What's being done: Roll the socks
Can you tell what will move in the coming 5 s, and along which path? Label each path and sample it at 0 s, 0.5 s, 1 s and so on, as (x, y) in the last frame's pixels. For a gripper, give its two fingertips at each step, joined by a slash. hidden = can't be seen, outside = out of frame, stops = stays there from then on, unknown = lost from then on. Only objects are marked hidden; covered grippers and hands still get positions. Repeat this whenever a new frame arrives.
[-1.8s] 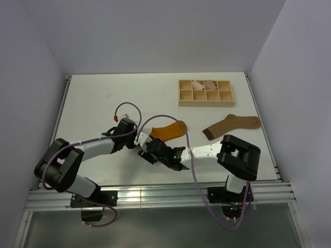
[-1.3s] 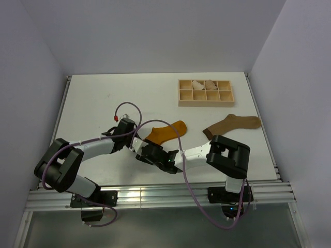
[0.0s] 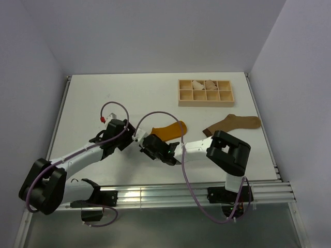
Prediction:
robot's left gripper: (130, 142)/(140, 133) (131, 141)/(140, 133) (137, 145)/(146, 138) (141, 147)/(148, 141) (144, 144)/(149, 140) (146, 142)/(147, 142) (145, 142)/(145, 142) (145, 143)/(145, 143) (145, 143)/(145, 143) (145, 142)/(145, 142) (137, 144)/(145, 137)
robot's right gripper: (148, 149)/(148, 149) (150, 148)/(150, 148) (153, 150)/(153, 150) (153, 149)/(153, 149) (153, 149)/(153, 149) (153, 149)/(154, 149) (151, 141)/(157, 138) (148, 152)/(154, 145) (146, 153)/(151, 145) (150, 149)/(150, 148) (148, 150)/(148, 150)

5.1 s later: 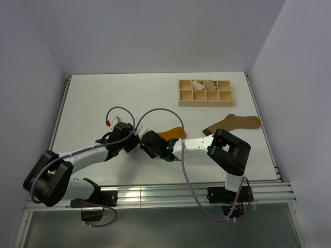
orange sock with striped cuff: (166, 138) (168, 138) (171, 141) (173, 143) (174, 144) (174, 144) (169, 139) (164, 132) stops
robot's left gripper: (136, 144)/(144, 137) (140, 144)/(147, 138) (143, 144)/(150, 138) (148, 145)/(154, 140) (151, 143)/(153, 142) (152, 144)/(154, 143) (152, 143)/(153, 142) (143, 136)/(144, 134) stops
robot's right gripper: (149, 149)/(149, 149) (154, 146)/(154, 146) (157, 148)/(157, 148) (156, 149)/(156, 149) (156, 149)/(156, 149) (162, 138)/(166, 138) (170, 140)/(175, 140) (160, 122)/(165, 121) (145, 136)/(152, 129) (144, 140)/(151, 133) (147, 149)/(152, 142)

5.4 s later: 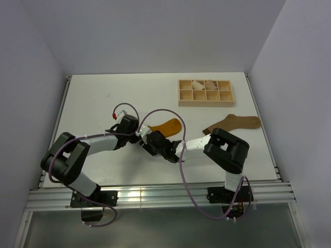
orange sock with striped cuff: (164, 130) (164, 130) (163, 131) (163, 131) (166, 130) (167, 129) (168, 129) (168, 129) (170, 130) stops
robot's left gripper: (143, 136)/(144, 135) (140, 139)/(147, 132) (138, 129)/(145, 124) (140, 131)/(147, 127) (141, 134)/(147, 130) (147, 137)/(153, 132) (150, 137)/(156, 132) (152, 136)/(157, 132) (155, 134)/(156, 133) stops
robot's right gripper: (148, 147)/(152, 142) (150, 144)/(150, 144) (152, 144)/(152, 144) (155, 143)/(155, 143) (161, 142)/(161, 142) (162, 141)/(162, 141) (162, 141)/(162, 141) (162, 141)/(162, 141) (161, 141)/(162, 141) (163, 135)/(169, 133) (160, 143)/(167, 137)

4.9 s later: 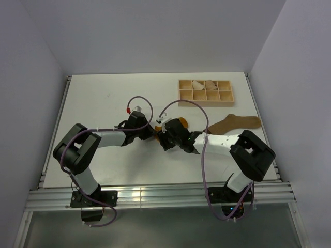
orange sock with striped cuff: (171, 130) (171, 130) (171, 130) (170, 131) (172, 132) (174, 133) (174, 133) stops
robot's left gripper: (155, 133)/(156, 132) (155, 134)/(156, 133) (155, 134)/(156, 133) (148, 134)/(155, 129) (149, 134)/(155, 129) (151, 135)/(157, 130) (160, 121)/(166, 120) (151, 135)/(157, 132) (157, 136)/(163, 132) (156, 137)/(161, 133) (161, 135)/(163, 134)
robot's right gripper: (161, 143)/(168, 138) (157, 142)/(163, 135) (159, 141)/(162, 138) (159, 142)/(159, 142) (162, 141)/(163, 141) (166, 140)/(167, 140) stops

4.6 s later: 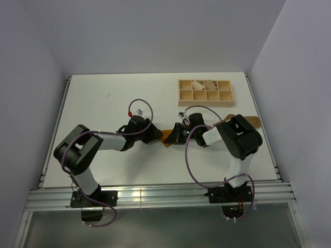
orange sock with striped cuff: (176, 135) (176, 135) (177, 135) (173, 133) (167, 129) (166, 128) (166, 129) (164, 128) (164, 128) (165, 128) (167, 127)
robot's left gripper: (157, 137)/(162, 133) (161, 135)/(163, 134) (161, 136)/(163, 134) (155, 134)/(157, 133) (151, 133)/(153, 131) (150, 134)/(151, 132) (149, 134)/(151, 132) (149, 135)/(150, 133) (142, 139)/(148, 132) (143, 135)/(149, 129) (146, 133)/(152, 127)
robot's right gripper: (165, 142)/(165, 142) (165, 141)/(167, 141) (177, 132)/(181, 132) (173, 125)/(177, 126) (160, 123)/(168, 119) (155, 140)/(162, 132) (154, 142)/(159, 135) (156, 139)/(157, 138) (157, 140)/(157, 139) (160, 137)/(161, 137) (164, 136)/(164, 136)

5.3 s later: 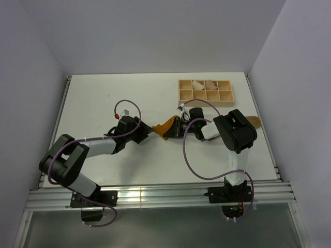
robot's left gripper: (148, 135)/(153, 129) (152, 134)/(157, 129) (154, 132)/(159, 127) (155, 131)/(160, 126) (156, 131)/(161, 127) (158, 129)/(159, 128) (158, 129)/(159, 128) (158, 129)/(159, 128) (158, 129)/(159, 129) (157, 129)/(158, 128) (147, 133)/(155, 126)
robot's right gripper: (164, 136)/(165, 136) (164, 136)/(165, 136) (164, 136)/(165, 136) (164, 136)/(165, 136) (164, 136)/(165, 136) (164, 136)/(166, 136) (167, 136)/(174, 134) (161, 137)/(169, 131) (160, 137)/(167, 131) (163, 134)/(163, 134) (162, 134)/(164, 133)

